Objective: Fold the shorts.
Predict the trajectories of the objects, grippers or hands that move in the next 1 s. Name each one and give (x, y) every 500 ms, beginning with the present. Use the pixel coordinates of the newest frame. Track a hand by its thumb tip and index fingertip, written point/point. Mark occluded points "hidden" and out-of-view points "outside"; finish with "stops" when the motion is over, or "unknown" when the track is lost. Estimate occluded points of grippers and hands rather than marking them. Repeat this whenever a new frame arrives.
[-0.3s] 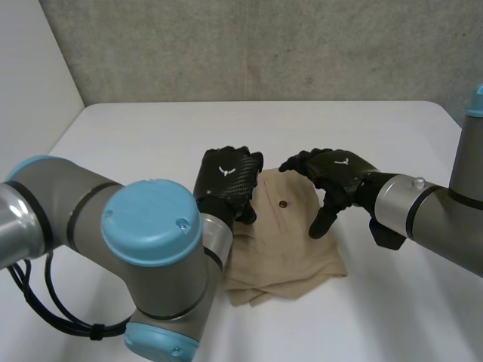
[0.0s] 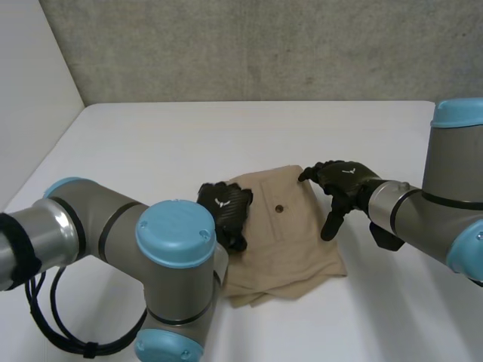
khaki shorts: (276, 238) (260, 241) (263, 241)
left black robot hand: (241, 248)/(250, 196) (205, 271)/(211, 220) (205, 230)/(212, 167)
right black robot hand: (326, 238)/(300, 179) (303, 256)/(272, 204) (310, 215)/(282, 153)

